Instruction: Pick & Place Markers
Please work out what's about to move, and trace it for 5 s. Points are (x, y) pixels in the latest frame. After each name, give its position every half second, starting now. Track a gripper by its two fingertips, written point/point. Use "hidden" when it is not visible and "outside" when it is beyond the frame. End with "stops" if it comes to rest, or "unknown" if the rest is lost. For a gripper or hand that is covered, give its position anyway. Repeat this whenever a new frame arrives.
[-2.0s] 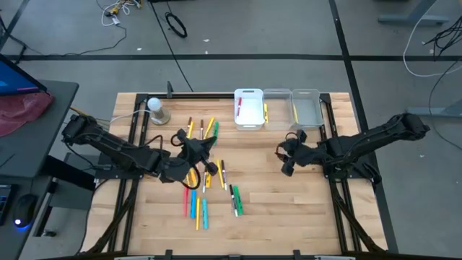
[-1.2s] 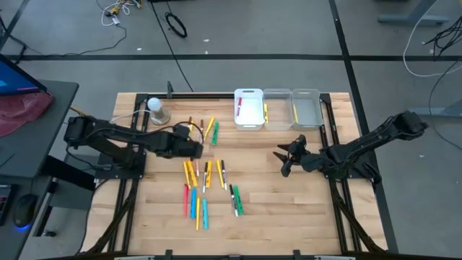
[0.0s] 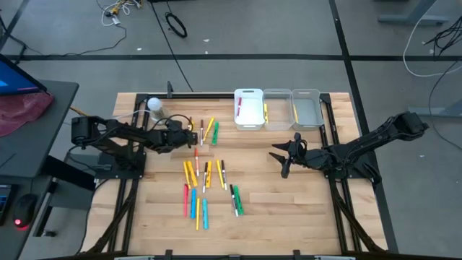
white marker with brown cap: (188, 129) (189, 129) (203, 124) (212, 121) hidden hidden hidden hidden hidden hidden (259, 113)
robot's left gripper: (183, 132)/(188, 133) (182, 134)/(185, 135) (185, 133)/(186, 133) (226, 120)/(227, 121) (243, 111)/(245, 112) (243, 111)/(245, 111) (245, 111)/(247, 111) (247, 109)/(253, 111) (233, 131)/(236, 136) (215, 160)/(215, 160) (212, 168)/(212, 168)
robot's right gripper: (269, 153)/(272, 145) (269, 154)/(272, 147) (270, 154)/(273, 147) (281, 153)/(284, 146) (281, 153)/(285, 147) (281, 153)/(284, 147) (280, 154)/(283, 147) (277, 154)/(280, 148) (275, 158)/(277, 151) (275, 160)/(276, 154) (274, 169)/(275, 162)

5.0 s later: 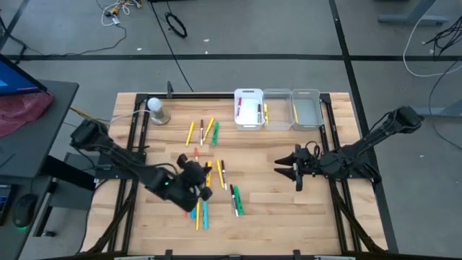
green highlighter: (215, 133) (215, 133) (215, 133) (218, 135) (232, 143) (245, 151) (256, 157) (256, 157) (254, 157) (263, 136) (278, 105)
robot's left gripper: (212, 168)/(212, 168) (216, 148)/(218, 149) (214, 137)/(221, 139) (213, 139)/(216, 140) (224, 143)/(227, 145) (249, 162)/(250, 166) (249, 161)/(250, 165) (249, 161)/(250, 165) (248, 160)/(250, 167) (243, 155)/(247, 166) (243, 153)/(248, 164)
robot's right gripper: (274, 169)/(275, 162) (266, 174)/(267, 166) (266, 174)/(267, 167) (266, 174)/(267, 166) (267, 175)/(267, 168) (266, 165)/(266, 156) (261, 163)/(261, 151) (259, 158)/(259, 153) (259, 157)/(259, 155) (267, 136)/(267, 134) (276, 105)/(278, 104)

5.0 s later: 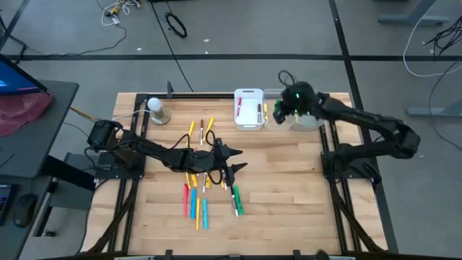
green highlighter: (278, 105) hidden hidden hidden (287, 114) stops
slim yellow marker: (187, 175) (187, 175) (187, 175) (187, 175) hidden (187, 175) (187, 174) (186, 173) (186, 172) (207, 168) (228, 164)
white marker with orange cap: (196, 162) (196, 162) (196, 162) (196, 162) (196, 162) (196, 162) (199, 161) (202, 161) (206, 160) hidden hidden
robot's left gripper: (243, 153)/(248, 164) (243, 151)/(248, 163) (243, 152)/(248, 163) (242, 153)/(246, 165) (212, 162)/(218, 169) (181, 182)/(188, 186) (180, 173)/(187, 175) (182, 169)/(190, 169) (183, 167)/(188, 167) (182, 163)/(184, 163) (207, 154)/(209, 155)
robot's right gripper: (276, 105)/(278, 104) (271, 110)/(273, 110) (270, 108)/(274, 106) (273, 109)/(277, 104) (274, 166)/(274, 163) (272, 178)/(272, 177) (272, 178)/(272, 177) (272, 178)/(272, 177) (272, 178)/(272, 177) (272, 178)/(272, 177) (271, 169)/(271, 168)

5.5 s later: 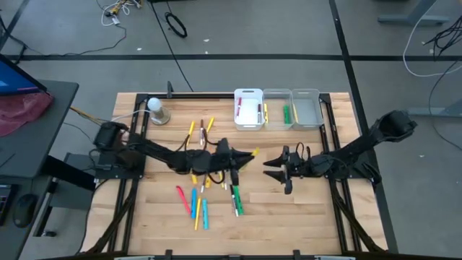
slim yellow marker: (248, 160) (256, 164) (266, 159) (289, 121) (301, 103) hidden hidden hidden hidden (302, 110) (302, 110)
robot's left gripper: (254, 155)/(254, 157) (263, 159)/(263, 161) (261, 159)/(263, 164) (258, 160)/(261, 167) (258, 159)/(261, 167) (258, 159)/(261, 167) (259, 160)/(261, 168) (258, 161)/(260, 168) (231, 153)/(235, 160) (203, 149)/(210, 152) (195, 134)/(202, 135)
robot's right gripper: (263, 172)/(263, 164) (251, 174)/(251, 166) (255, 164)/(256, 163) (295, 116)/(296, 115) (301, 111)/(302, 110) (300, 112)/(301, 112) (300, 113)/(302, 112) (300, 112)/(303, 111) (298, 101)/(299, 101) (272, 147)/(272, 147) (271, 156)/(271, 155)

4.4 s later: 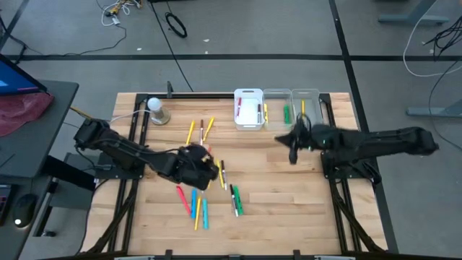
white marker with reddish-brown cap: (201, 132) (201, 132) hidden (201, 132) (201, 132) (208, 122) hidden hidden hidden hidden hidden
robot's left gripper: (207, 153)/(214, 157) (195, 137)/(202, 138) (199, 128)/(206, 129) (199, 127)/(203, 127) (202, 128)/(203, 128) (210, 118)/(212, 118) (252, 93)/(253, 93) (252, 102)/(253, 102) (253, 107)/(255, 108) (252, 109)/(254, 110) (253, 105)/(258, 107)
robot's right gripper: (275, 138)/(275, 138) (271, 157)/(271, 157) (270, 155)/(270, 155) (270, 156)/(270, 156) (270, 156)/(270, 156) (270, 156)/(270, 156) (270, 154)/(270, 154) (271, 159)/(271, 159) stops

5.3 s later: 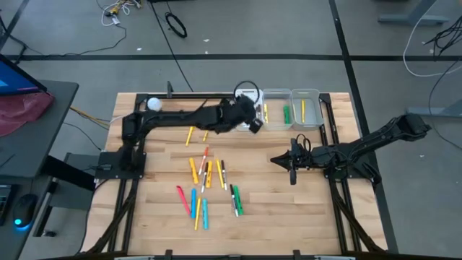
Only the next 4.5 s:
robot's left gripper: (249, 107)/(253, 110) (207, 141)/(211, 144) (185, 174)/(189, 178) (184, 193)/(193, 196) (184, 192)/(191, 193) (185, 187)/(192, 188) (193, 191)/(201, 193) (193, 192)/(199, 193) (193, 191)/(198, 192) (194, 183)/(197, 184)

